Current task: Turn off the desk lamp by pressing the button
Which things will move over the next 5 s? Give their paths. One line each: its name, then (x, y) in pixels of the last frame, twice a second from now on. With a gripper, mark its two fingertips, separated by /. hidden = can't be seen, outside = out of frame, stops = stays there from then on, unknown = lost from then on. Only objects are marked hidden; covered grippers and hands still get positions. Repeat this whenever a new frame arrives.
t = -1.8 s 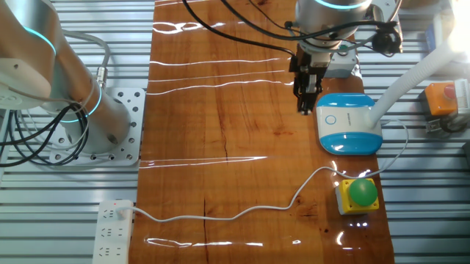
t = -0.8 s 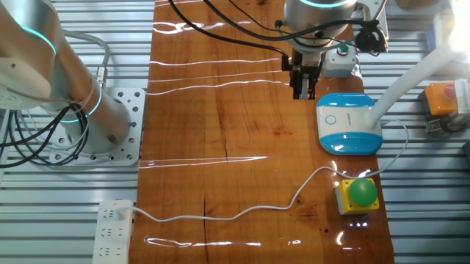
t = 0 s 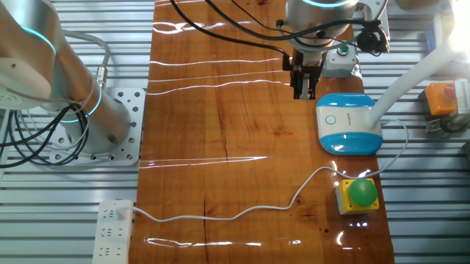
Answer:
gripper: (299, 98)/(299, 98) (300, 99)/(300, 99) (301, 108)/(301, 108) (314, 115)/(314, 115) (324, 117)/(324, 117) (331, 117)/(331, 117) (334, 119)/(334, 119) stops

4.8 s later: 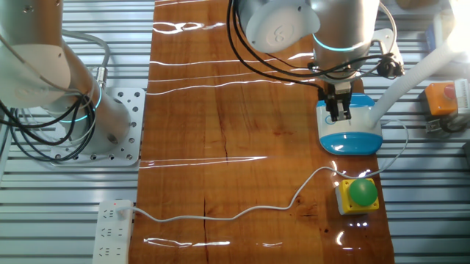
gripper: (336, 121)/(336, 121) (336, 122)/(336, 122) (335, 122)/(335, 122) (334, 123)/(334, 123) (334, 123)/(334, 123) (333, 124)/(333, 124) (333, 124)/(333, 124) (337, 121)/(337, 121) (336, 113)/(336, 113) (331, 100)/(331, 100) (329, 90)/(329, 90)

